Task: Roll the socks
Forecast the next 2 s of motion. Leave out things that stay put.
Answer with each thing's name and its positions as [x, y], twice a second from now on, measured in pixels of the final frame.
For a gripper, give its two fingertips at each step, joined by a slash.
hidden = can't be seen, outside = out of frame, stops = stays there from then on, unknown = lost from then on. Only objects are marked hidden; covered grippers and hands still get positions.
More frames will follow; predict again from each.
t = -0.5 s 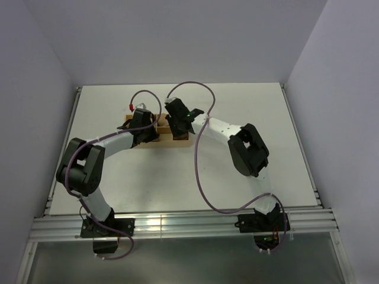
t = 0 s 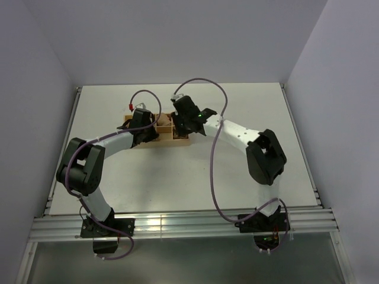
wooden compartment box: [158, 130] [154, 124] [151, 120] stops
dark brown rolled sock: [181, 133] [176, 124] [174, 120] stops
beige rolled sock: [164, 120] [160, 113] [157, 109] stops
robot's left gripper: [156, 135]/[157, 135] [154, 130]/[155, 129] [145, 118]/[156, 115] [110, 95]/[129, 85] [50, 133]/[71, 118]
robot's right gripper: [177, 132]/[180, 131] [200, 121]/[207, 119] [221, 123]/[235, 122] [262, 126]/[285, 128] [286, 138]/[310, 141]

